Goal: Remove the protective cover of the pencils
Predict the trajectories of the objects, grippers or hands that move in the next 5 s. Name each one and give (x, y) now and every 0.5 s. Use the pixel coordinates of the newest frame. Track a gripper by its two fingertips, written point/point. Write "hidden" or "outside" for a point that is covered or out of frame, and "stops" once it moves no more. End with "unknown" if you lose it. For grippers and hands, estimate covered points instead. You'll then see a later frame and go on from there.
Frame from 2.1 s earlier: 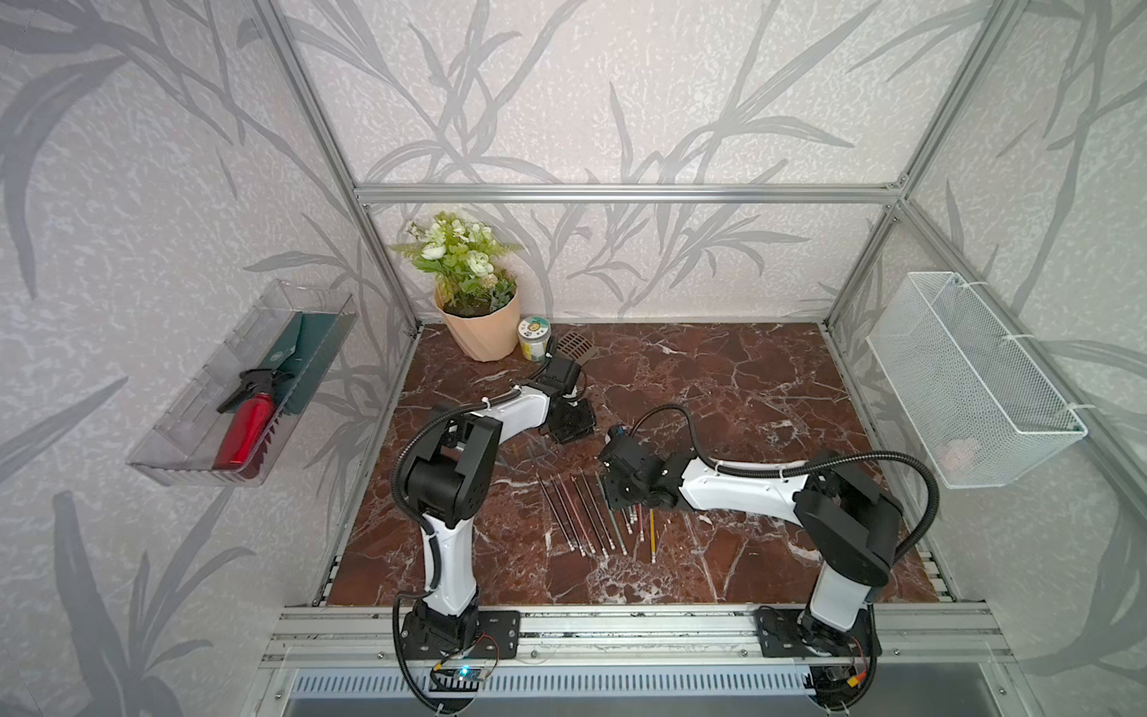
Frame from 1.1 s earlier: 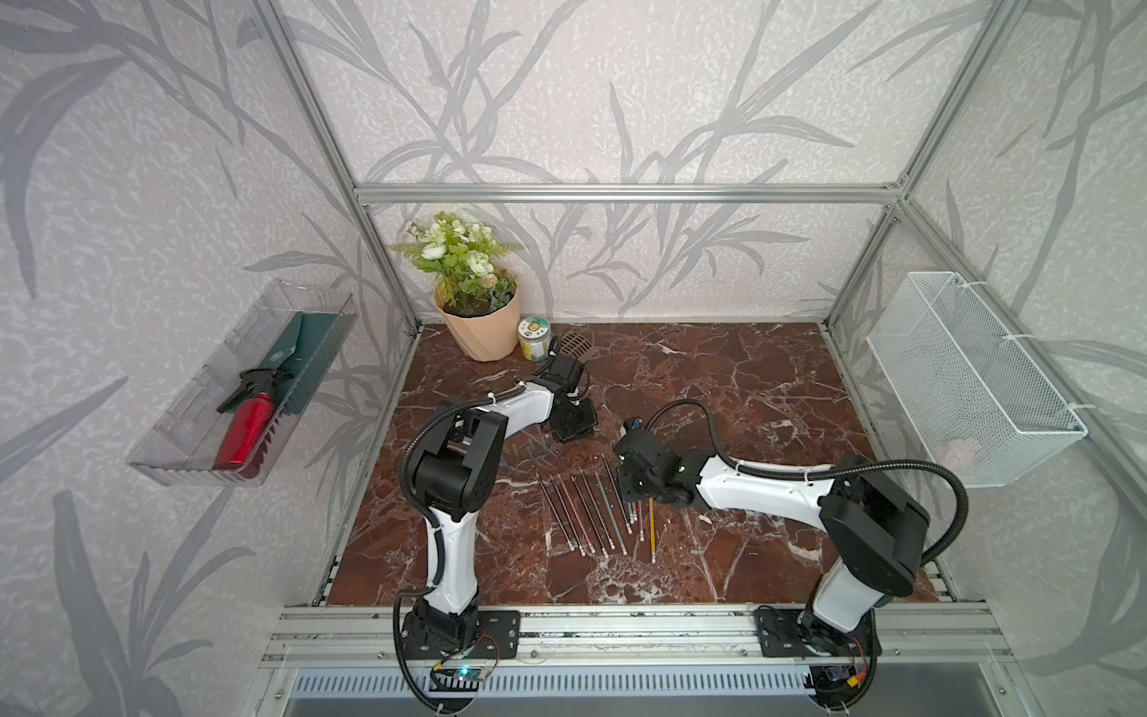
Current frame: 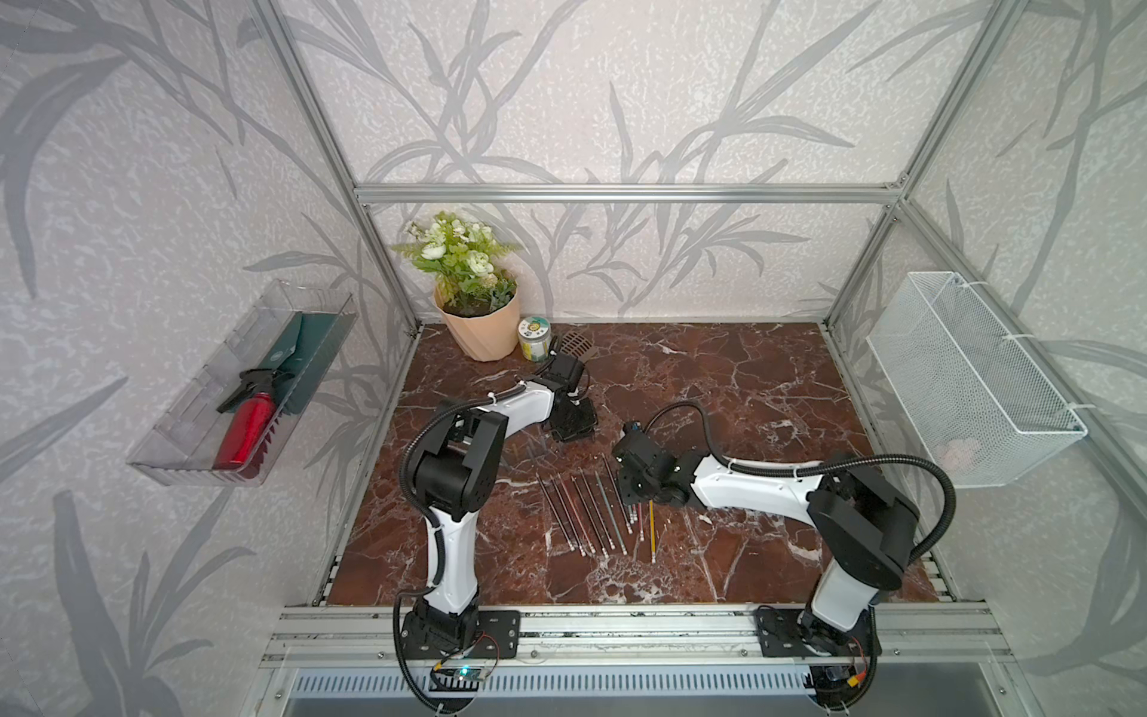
green pencil: (625, 489) (625, 489) (625, 489) (625, 489) (625, 488) (624, 486) (622, 483) (617, 477) (611, 473) stops
left gripper: (577, 439)/(584, 436) (577, 439)/(584, 436) (577, 439)/(584, 436) (578, 438)/(586, 433) (581, 435)/(589, 428) stops
right gripper: (620, 498)/(631, 497) (620, 500)/(631, 498) (620, 500)/(631, 498) (621, 499)/(630, 497) (622, 498)/(629, 496) (621, 497)/(628, 495) (619, 496)/(627, 494) (616, 491)/(623, 489) (611, 488)/(618, 486) (604, 484)/(611, 482) (602, 484)/(609, 482)

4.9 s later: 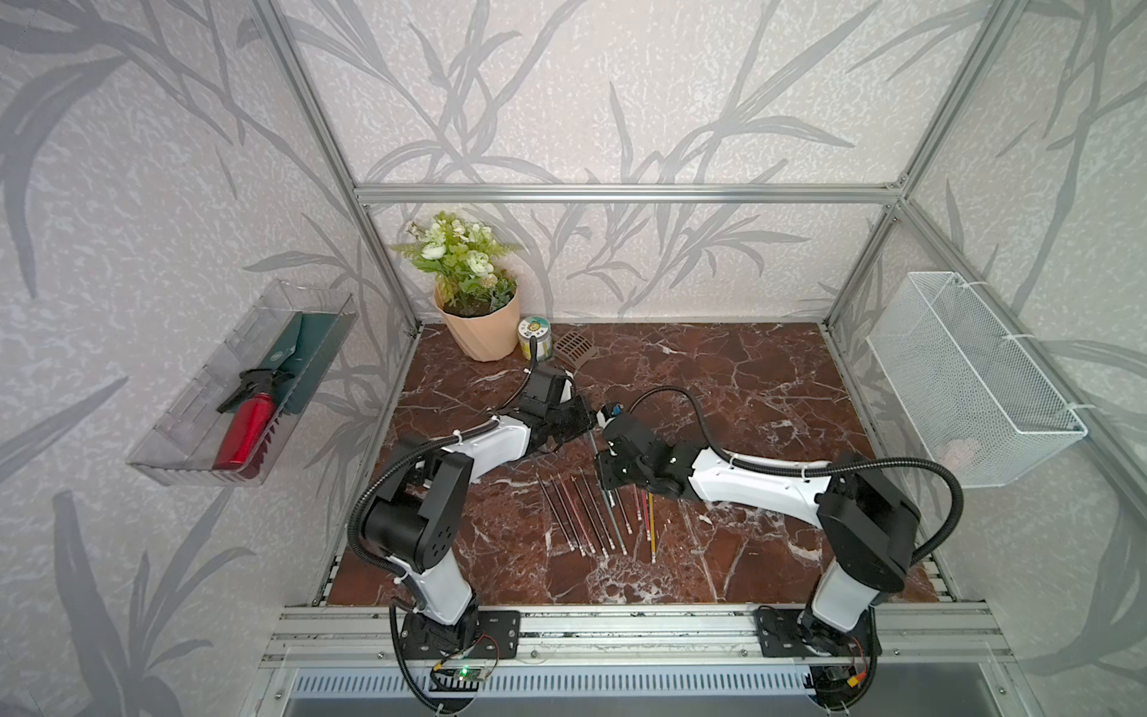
green pencil: (602, 470) (603, 470) (603, 472) (601, 473) (599, 473) (594, 488) (625, 483) (631, 487) (623, 493) stops
left gripper: (590, 428)/(595, 421) (590, 430)/(594, 424) (589, 432)/(593, 427) (585, 434)/(591, 428) (581, 434)/(587, 428) (559, 422)/(563, 417) (570, 421)/(573, 416) (589, 425)/(593, 420) (594, 435)/(600, 429) (589, 440)/(594, 436) (584, 442)/(590, 439)
right gripper: (602, 484)/(609, 482) (602, 484)/(609, 482) (602, 487)/(609, 485) (602, 492)/(609, 490) (602, 497)/(609, 494) (606, 520)/(614, 516) (629, 508)/(636, 506) stops

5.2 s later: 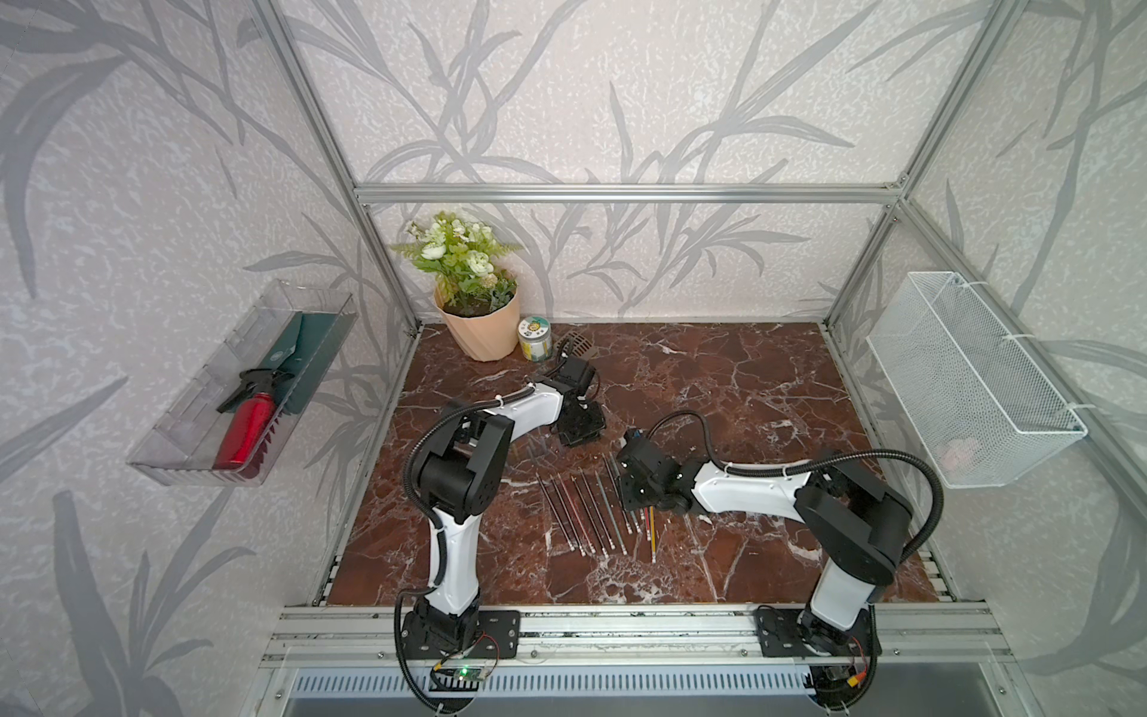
blue-grey pencil: (634, 493) (634, 493) (634, 493) (634, 493) (634, 493) (634, 493) (634, 493) (634, 491) (630, 480) (625, 475) (620, 475)
left gripper: (582, 443)/(588, 439) (581, 443)/(590, 439) (581, 443)/(590, 439) (581, 443)/(590, 439) (581, 443)/(590, 439) (584, 441)/(593, 434) (586, 433)/(594, 423) (582, 426)/(589, 413) (591, 420)/(597, 408) (602, 425)/(608, 413) (604, 429)/(611, 416)

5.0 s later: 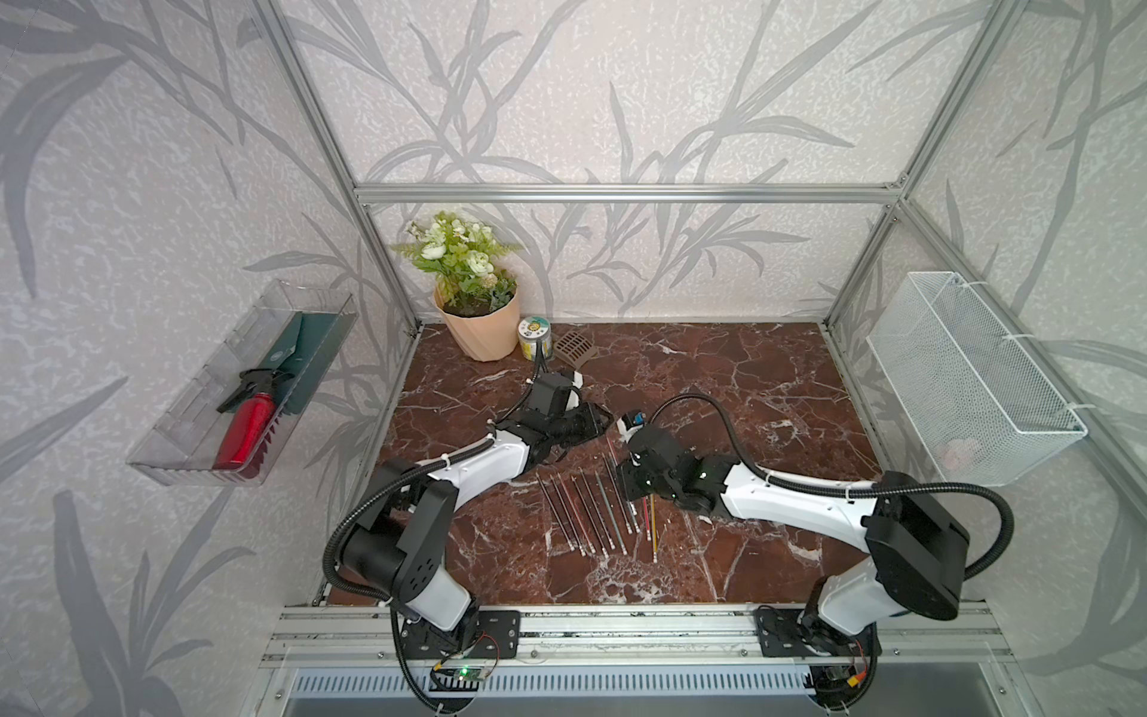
blue-grey pencil: (620, 475) (618, 475) (617, 475) (617, 475) (615, 475) (608, 467) (599, 457) (599, 459) (599, 461) (603, 480) (629, 475)
left gripper: (604, 428)/(611, 416) (602, 430)/(609, 419) (600, 432)/(606, 425) (599, 432)/(604, 426) (596, 432)/(601, 427) (588, 426)/(593, 419) (579, 418)/(584, 410) stops
right gripper: (622, 495)/(629, 493) (620, 497)/(627, 495) (620, 498)/(627, 497) (619, 497)/(626, 495) (617, 498)/(624, 496) (609, 501)/(620, 497) (600, 504)/(615, 498) (598, 476)/(611, 473) (602, 482)/(609, 479) (613, 509)/(620, 505) (633, 498)/(640, 497)

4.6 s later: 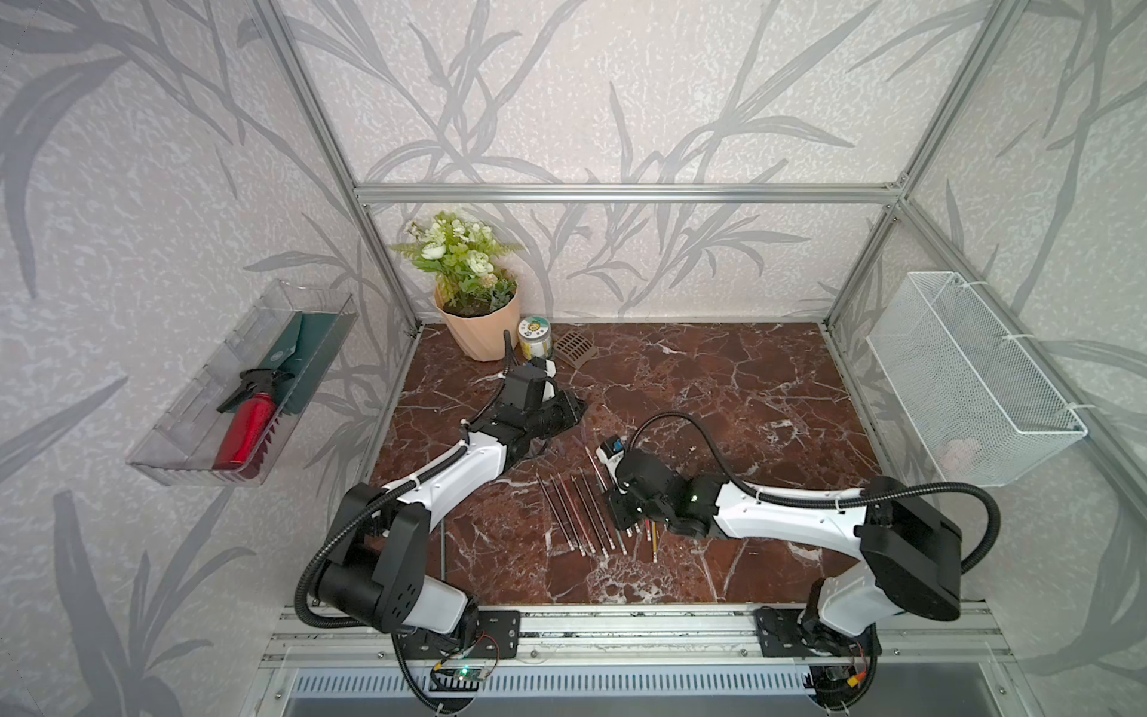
blue-grey pencil: (604, 484) (629, 478) (630, 488) stops
left gripper: (581, 414)/(586, 407) (581, 414)/(586, 407) (581, 414)/(586, 407) (581, 414)/(586, 407) (581, 415)/(586, 407) (592, 423)/(597, 416) (605, 433)/(610, 428) (600, 441)/(606, 437) stops
right gripper: (615, 514)/(622, 511) (632, 498)/(639, 497) (629, 498)/(636, 497) (627, 498)/(635, 497) (627, 498)/(636, 497) (630, 497)/(639, 495) (634, 495)/(644, 493) stops

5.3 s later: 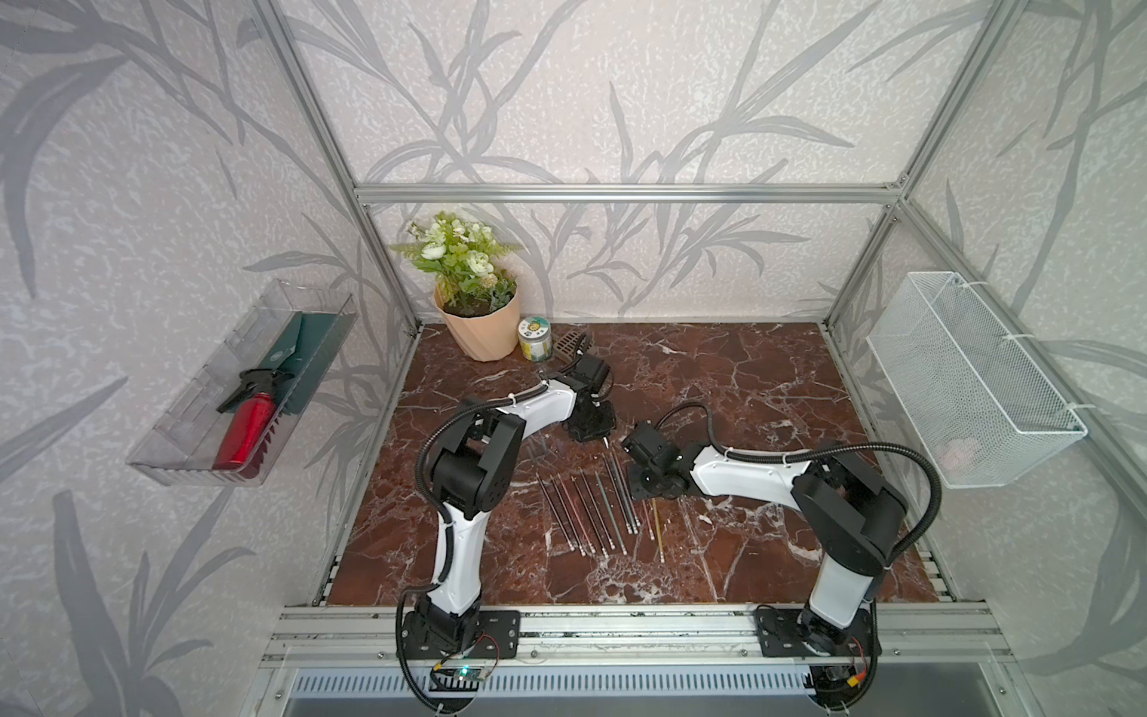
red pencil: (645, 504) (645, 504) (645, 504) (643, 499) (648, 494) (652, 493) (652, 493) (651, 493) (651, 493) (641, 483) (632, 481)
left gripper: (593, 439)/(602, 436) (593, 439)/(602, 436) (600, 434)/(607, 428) (609, 429)/(616, 419) (617, 428)/(624, 417) (618, 427)/(625, 416) (615, 427)/(622, 416) (606, 428)/(611, 418) (600, 427)/(606, 414) (602, 428)/(608, 416) (612, 436)/(617, 425)

